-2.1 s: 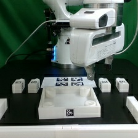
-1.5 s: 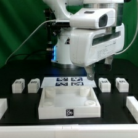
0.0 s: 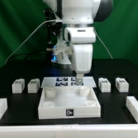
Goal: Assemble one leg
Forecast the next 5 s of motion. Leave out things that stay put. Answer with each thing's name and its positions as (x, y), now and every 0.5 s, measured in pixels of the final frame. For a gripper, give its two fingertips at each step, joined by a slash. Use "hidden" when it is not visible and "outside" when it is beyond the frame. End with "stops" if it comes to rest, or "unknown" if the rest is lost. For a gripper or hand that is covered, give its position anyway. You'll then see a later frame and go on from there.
white square tabletop: (69, 101) (69, 101) (69, 102) (70, 103) (72, 104) (82, 108) (100, 113) (105, 114) stops
gripper: (79, 83)/(75, 77) (70, 95)/(68, 87) (69, 95)/(68, 90) (69, 93)/(69, 92) (69, 93)/(69, 92) (78, 96)/(78, 95) (96, 101)/(96, 100) (99, 101)/(99, 100) (100, 104)/(98, 98) (101, 106)/(97, 97) (100, 103)/(96, 94)

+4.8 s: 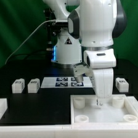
gripper: (100, 106)/(96, 97) (102, 93)/(103, 86) (117, 86)/(132, 81) (120, 86)/outside (110, 80)/(129, 77) (113, 78)/(131, 76) (116, 82)/(134, 81) (116, 82)/(135, 83) (116, 83)/(134, 84) (116, 85)/(133, 86) (121, 85)/(129, 85)

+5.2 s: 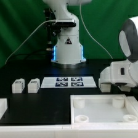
white table leg: (124, 84) (124, 80) (125, 69) (126, 60) (129, 59) (133, 55) (137, 54) (137, 76) (135, 86) (134, 90) (133, 96)
gripper: (121, 85)/(129, 85) (120, 85)/(129, 85) (121, 71)/(130, 71) (120, 55)/(130, 54) (125, 57)/(135, 56) (131, 47)/outside (133, 45)/outside (134, 73)/outside (131, 80)/outside (130, 84)/outside (125, 92)/(137, 91)

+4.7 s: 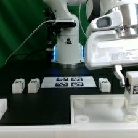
white table leg: (134, 91) (133, 100) (132, 105) (132, 107) stops
gripper: (128, 86)/outside (127, 95)/outside (126, 100)/outside (125, 102)/(137, 101) (118, 103)/outside (118, 103)/outside (117, 100)/outside (112, 76)/outside (120, 88)/outside (124, 100)/outside (124, 104)/outside

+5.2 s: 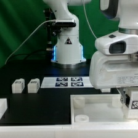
gripper: (127, 103)/outside (128, 104)/outside (125, 104)/outside (127, 103)/(137, 107) (137, 103)/outside (131, 101)/outside (120, 100)/outside (119, 102)/outside (126, 102)/(137, 105) (128, 101)/(132, 106) (126, 99)/(136, 108)

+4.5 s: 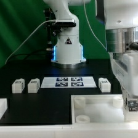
gripper: (128, 101)/(132, 106) (126, 99)/(136, 108) (123, 100)/outside (122, 101)/outside (129, 101)/outside (129, 101)/outside (134, 101)/outside (126, 100)/outside (120, 102)/outside (123, 103)/outside (127, 103)/outside

